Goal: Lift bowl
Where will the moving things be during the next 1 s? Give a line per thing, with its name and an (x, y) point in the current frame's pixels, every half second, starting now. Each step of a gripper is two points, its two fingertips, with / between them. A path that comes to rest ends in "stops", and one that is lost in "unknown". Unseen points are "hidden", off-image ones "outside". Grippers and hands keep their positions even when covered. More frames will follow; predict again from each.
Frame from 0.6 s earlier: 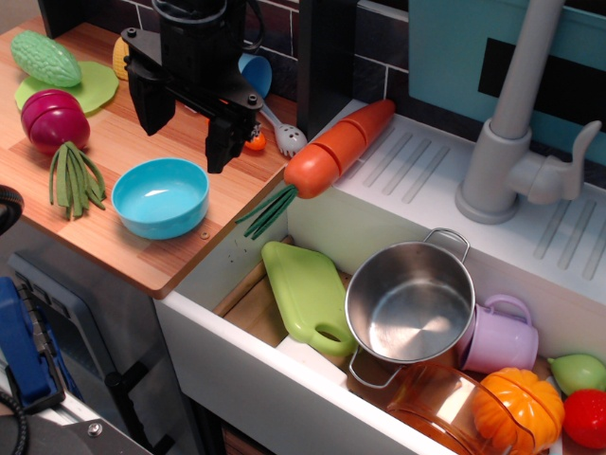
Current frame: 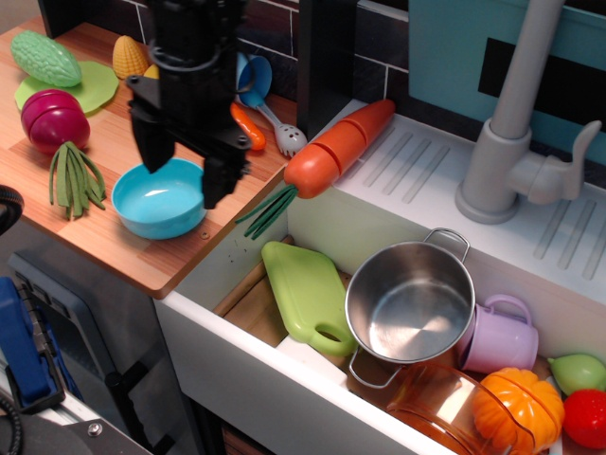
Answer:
black robot gripper: (151, 172)/(209, 208) (148, 195)/(202, 227) (162, 214)/(202, 240)

